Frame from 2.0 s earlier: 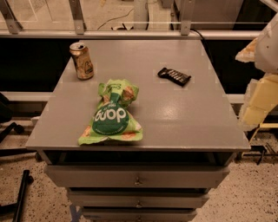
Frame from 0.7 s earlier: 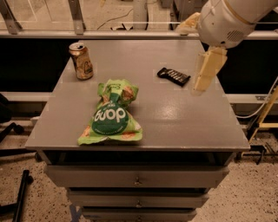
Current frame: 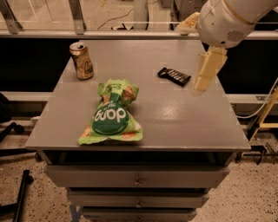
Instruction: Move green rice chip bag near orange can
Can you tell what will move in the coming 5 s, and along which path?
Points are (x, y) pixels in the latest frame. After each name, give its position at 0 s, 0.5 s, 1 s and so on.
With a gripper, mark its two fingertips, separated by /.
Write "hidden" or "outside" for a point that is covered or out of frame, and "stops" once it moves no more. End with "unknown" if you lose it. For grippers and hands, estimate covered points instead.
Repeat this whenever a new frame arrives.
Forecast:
green rice chip bag: (113, 114) (113, 114) (113, 114) (113, 114) (113, 114) (113, 114) (113, 114) (112, 113) (111, 112) (110, 110) (122, 99)
yellow-fingered robot gripper: (175, 30)/(195, 94) (148, 22)/(180, 85) (119, 18)/(162, 78) (93, 35)/(146, 89) (86, 49)/(141, 97) (84, 58)/(138, 104) (80, 70)/(133, 114) (86, 78)/(132, 117) (95, 85)/(127, 113) (105, 93)/(122, 109) (120, 84)/(132, 96)

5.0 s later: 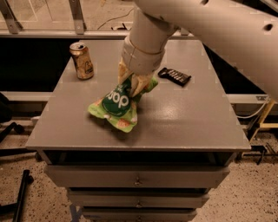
green rice chip bag: (122, 99) (131, 93) (140, 87) (150, 74) (160, 62) (151, 55) (141, 49) (133, 47) (124, 48) (121, 49) (119, 50)
yellow-fingered robot gripper: (120, 84)/(132, 96) (129, 78)/(140, 90) (138, 73)/(149, 85) (149, 61)/(158, 73) (159, 49)/(167, 62) (150, 43)/(158, 56) (141, 37)/(149, 49) (134, 36)/(141, 49) (125, 36)/(132, 49) (122, 38)/(130, 50) (120, 39)/(127, 51)

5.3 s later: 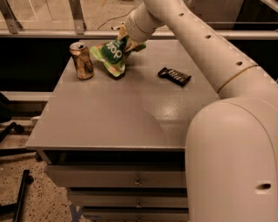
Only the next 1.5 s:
yellow-fingered robot gripper: (118, 39)/(126, 52) (114, 30)/(129, 58) (108, 20)/(136, 65) (118, 12)/(144, 60)

